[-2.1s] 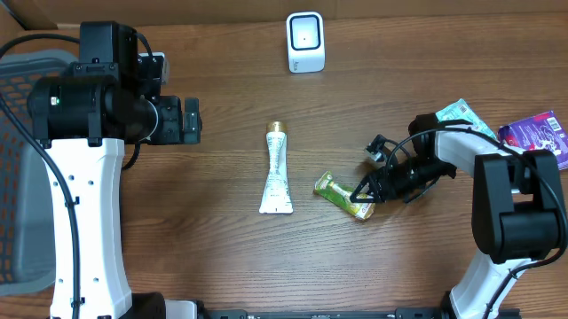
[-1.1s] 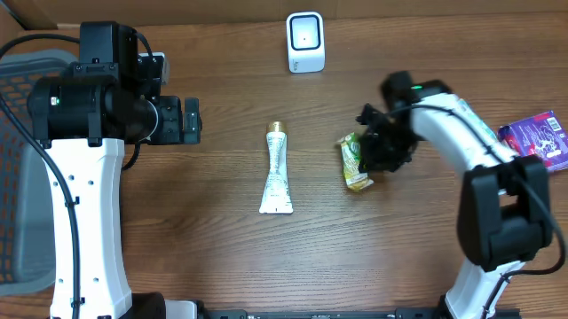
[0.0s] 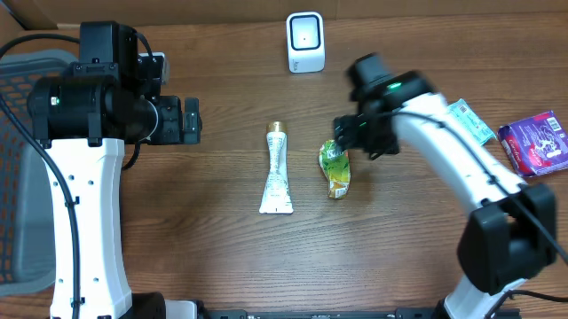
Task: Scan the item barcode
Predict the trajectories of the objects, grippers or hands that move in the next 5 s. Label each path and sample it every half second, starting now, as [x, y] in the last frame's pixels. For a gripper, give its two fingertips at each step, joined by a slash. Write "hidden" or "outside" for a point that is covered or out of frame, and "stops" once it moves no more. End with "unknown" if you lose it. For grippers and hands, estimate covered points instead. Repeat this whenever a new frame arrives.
green snack pouch: [335, 169] [335, 169] [335, 169] [329, 168] [330, 152] [335, 117] [338, 77] [343, 37] [345, 9] [338, 10] [327, 13]
robot's right gripper: [337, 148]/[371, 149] [328, 174]/[354, 182] [327, 174]/[346, 183] [328, 177]/[331, 178] [339, 168]/[342, 168] [335, 122]/[337, 122] [344, 115]/[345, 114] [351, 59]/[351, 59] [344, 17]/[344, 17] [349, 18]/[349, 18] [339, 15]/[339, 15]

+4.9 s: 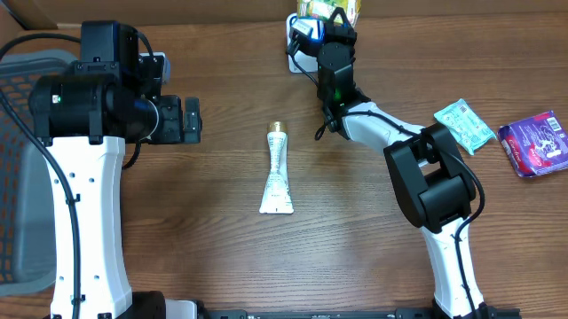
green snack pouch: [328, 9] [323, 29] [322, 21] [318, 20] [312, 22] [324, 47] [389, 94] [446, 110] [458, 123] [470, 136] [470, 136]
teal wipes packet: [465, 125] [465, 125] [465, 125] [465, 125] [465, 125] [465, 125] hidden [473, 131] [486, 141] [500, 151] [500, 151]
robot's right gripper: [340, 14]/[340, 14] [335, 37]/[335, 37] [333, 28]/[333, 28] [330, 26]/[330, 26] [323, 32]/[323, 32] [326, 64]/[326, 64] [413, 104]/[413, 104] [438, 134]/[438, 134] [467, 143]/[475, 149] [465, 102]/[501, 128] [335, 115]/[367, 119]

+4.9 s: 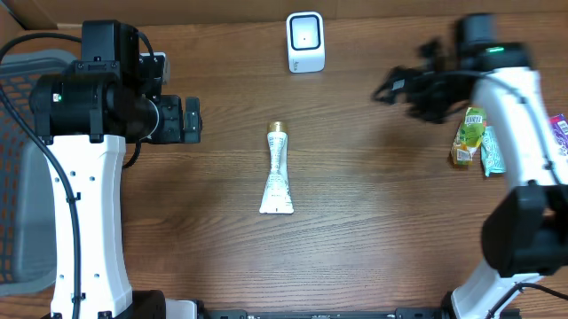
white tube with gold cap: [277, 170] [277, 170] [277, 170] [273, 172] [272, 172] [294, 168] [306, 167] [305, 168] [298, 161] [302, 148] [306, 134]
robot's right gripper: [361, 104]/[394, 114] [283, 151]/[315, 149] [270, 165]/[296, 165] [265, 164]/[281, 166] [272, 167]/[276, 168] [287, 165]/[292, 164] [307, 170]/[331, 164] [302, 180]/[324, 181] [305, 179]/[306, 179] [303, 161]/[303, 161] [319, 142]/[331, 141]

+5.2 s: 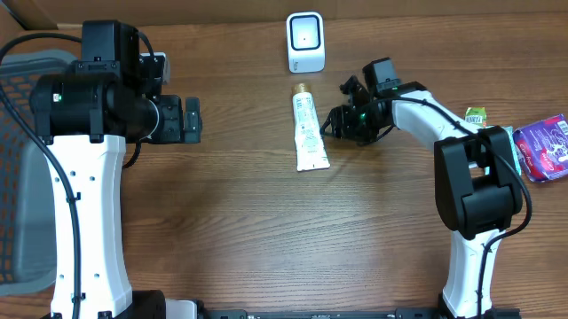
white tube with gold cap: [308, 128] [302, 128] [296, 128] [311, 143] [314, 128] [322, 115] [332, 103] [357, 59] [354, 27] [344, 8] [327, 26]
robot's right gripper: [322, 133]/[338, 135] [298, 140]/[312, 143] [301, 142]/[301, 142] [315, 157]/[315, 157] [320, 143]/[320, 143] [326, 129]/[326, 129] [335, 120]/[335, 120] [358, 80]/[358, 80] [362, 37]/[362, 37] [354, 24]/[354, 24] [336, 46]/[336, 46]

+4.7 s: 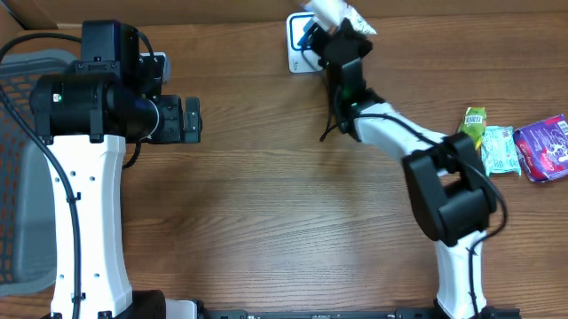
white tube with gold cap: [335, 11] [322, 35] [325, 34] [300, 65] [322, 102] [415, 111] [449, 125] stops
robot's right gripper: [345, 26]/[345, 26] [337, 46]/[337, 46] [340, 47]/[340, 46] [311, 80]/[311, 80] [329, 129]/[329, 129] [429, 121]/[429, 121] [438, 125]/[468, 131] [431, 84]/[475, 93] [452, 92]/[511, 95] [452, 96]/[510, 99] [476, 75]/[545, 73]

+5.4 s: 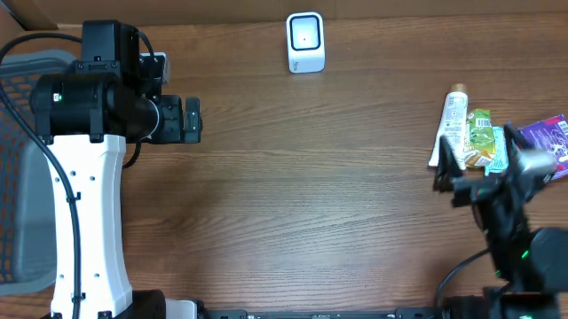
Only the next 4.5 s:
robot's left gripper: [143, 129]/[197, 125] [143, 129]/[197, 125] [143, 129]/[197, 125] [143, 129]/[197, 125] [142, 128]/[196, 125] [110, 82]/[176, 83] [142, 141]/[201, 149] [164, 171]/[216, 178] [174, 182]/[222, 191] [174, 183]/[222, 191]
robot's right gripper: [437, 137]/[497, 124] [416, 174]/[467, 162] [408, 185]/[456, 174] stops

